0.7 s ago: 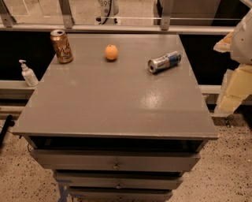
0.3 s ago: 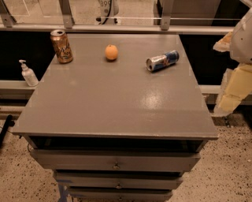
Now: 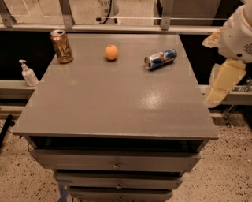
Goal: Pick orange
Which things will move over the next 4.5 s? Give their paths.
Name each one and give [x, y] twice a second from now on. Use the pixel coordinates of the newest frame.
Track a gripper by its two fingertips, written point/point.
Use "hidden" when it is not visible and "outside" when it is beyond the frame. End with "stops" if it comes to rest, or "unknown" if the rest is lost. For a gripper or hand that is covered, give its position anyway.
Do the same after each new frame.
robot gripper: [207, 105]/[204, 43] [178, 85]/[177, 34] [158, 76]/[161, 30] [145, 73]/[152, 30] [135, 70]/[146, 32] [124, 65]/[137, 31] [113, 61]/[129, 31] [109, 61]/[124, 37] [109, 58]/[119, 40] [110, 54]/[117, 41]

